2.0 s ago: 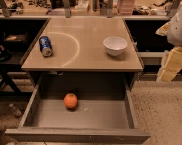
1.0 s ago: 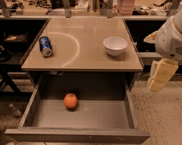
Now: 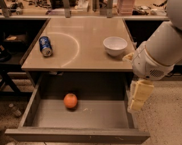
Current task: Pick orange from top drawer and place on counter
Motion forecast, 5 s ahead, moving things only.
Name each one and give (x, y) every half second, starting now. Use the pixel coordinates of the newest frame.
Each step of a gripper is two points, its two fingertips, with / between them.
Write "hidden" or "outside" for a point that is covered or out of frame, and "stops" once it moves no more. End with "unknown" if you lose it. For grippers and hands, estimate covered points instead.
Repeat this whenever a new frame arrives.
robot gripper: (132, 112)/(123, 59) (114, 119)/(108, 67) (97, 126)/(94, 74) (84, 120)/(88, 77) (71, 114)/(81, 79) (69, 116)/(80, 80) (65, 120)/(76, 84) (60, 121)/(72, 85) (60, 122)/(72, 86) (61, 116)/(71, 83) (62, 112)/(72, 82)

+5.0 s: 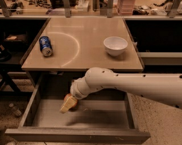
orange: (71, 101) (71, 101) (71, 101) (71, 100) (71, 100) (72, 98) (74, 93) (74, 80) (73, 67) (72, 56) (71, 50)
robot gripper: (62, 112)/(72, 82) (64, 114)/(74, 84) (65, 115)/(75, 87) (66, 112)/(73, 89) (66, 109)/(72, 91) (67, 106)/(72, 91) (69, 101)/(74, 86) (68, 88)/(74, 72) (67, 75)/(73, 59) (66, 63)/(72, 48) (66, 57)/(72, 42)

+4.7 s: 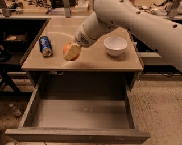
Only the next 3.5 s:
orange: (71, 52) (72, 50) (72, 47) (73, 48) (74, 48) (75, 47) (76, 46) (76, 46)
robot gripper: (66, 59)/(72, 44) (67, 56)/(72, 42) (68, 53)/(72, 40) (69, 53)/(73, 40) (70, 54)/(74, 40) (71, 53)/(75, 40) (69, 55)/(76, 36) (69, 53)/(78, 28)

